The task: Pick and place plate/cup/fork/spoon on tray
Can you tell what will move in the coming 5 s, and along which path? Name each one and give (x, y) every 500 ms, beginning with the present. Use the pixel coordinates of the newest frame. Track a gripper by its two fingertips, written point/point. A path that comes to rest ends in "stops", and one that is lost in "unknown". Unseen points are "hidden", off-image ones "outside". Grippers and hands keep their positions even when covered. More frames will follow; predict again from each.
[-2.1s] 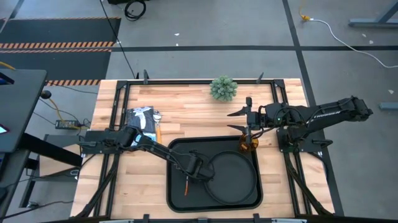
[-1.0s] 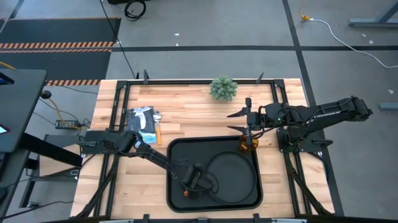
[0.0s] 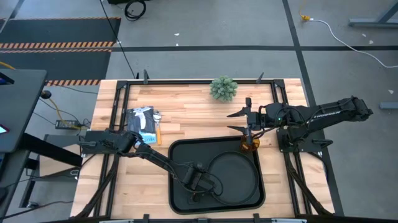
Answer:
robot's left gripper: (193, 184)/(193, 188) (189, 183)/(190, 187) (191, 184)/(192, 187) (194, 186)/(194, 190) (193, 185)/(193, 188) (189, 172)/(189, 176) (183, 160)/(183, 164) (174, 140)/(175, 144) (161, 128)/(164, 130) (152, 127)/(155, 128) (156, 125)/(161, 125)

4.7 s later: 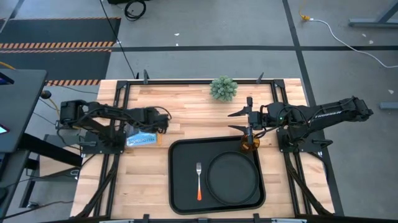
spoon with yellow-orange handle: (158, 128) (162, 126) (165, 125) (165, 127) (160, 128) (166, 130) (175, 131) (182, 144) (184, 167) (185, 176) (185, 179)
robot's left gripper: (152, 125)/(155, 126) (158, 124)/(164, 125) (163, 125)/(169, 125) (161, 128)/(167, 129) (162, 129)/(166, 130) (166, 129)/(167, 130) (173, 123)/(174, 124) (182, 144)/(183, 145) (186, 165)/(189, 166) (185, 173)/(187, 174) (185, 176)/(187, 177)
robot's right gripper: (228, 126)/(228, 117) (228, 126)/(228, 117) (229, 127)/(228, 118) (229, 129)/(228, 120) (229, 129)/(228, 119) (229, 128)/(228, 119) (229, 128)/(228, 119) (231, 124)/(231, 115) (240, 120)/(240, 110) (239, 121)/(239, 111) (239, 123)/(238, 114)

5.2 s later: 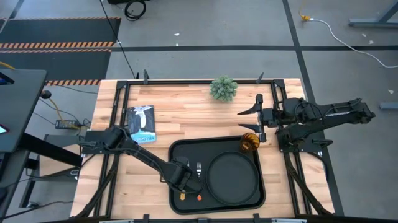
robot's left gripper: (183, 178)/(186, 178) (187, 180)/(189, 180) (186, 180)/(191, 180) (182, 171)/(189, 172) (197, 125)/(202, 130) (211, 101)/(213, 108) (202, 98)/(203, 103) (184, 113)/(185, 116) (167, 120)/(167, 122) (157, 122)/(157, 123) (153, 127)/(153, 127)
robot's right gripper: (238, 124)/(238, 115) (238, 127)/(237, 118) (240, 132)/(238, 123) (240, 132)/(238, 123) (243, 118)/(243, 108) (242, 98)/(246, 88) (251, 99)/(254, 91) (248, 108)/(250, 100) (259, 105)/(261, 98) (259, 107)/(260, 101) (253, 113)/(255, 107)

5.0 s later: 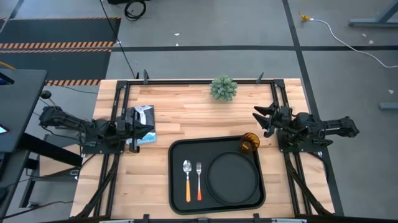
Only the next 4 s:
robot's left gripper: (153, 127)/(153, 127) (156, 132)/(156, 132) (154, 134)/(154, 134) (149, 140)/(149, 140) (150, 145)/(150, 146) stops

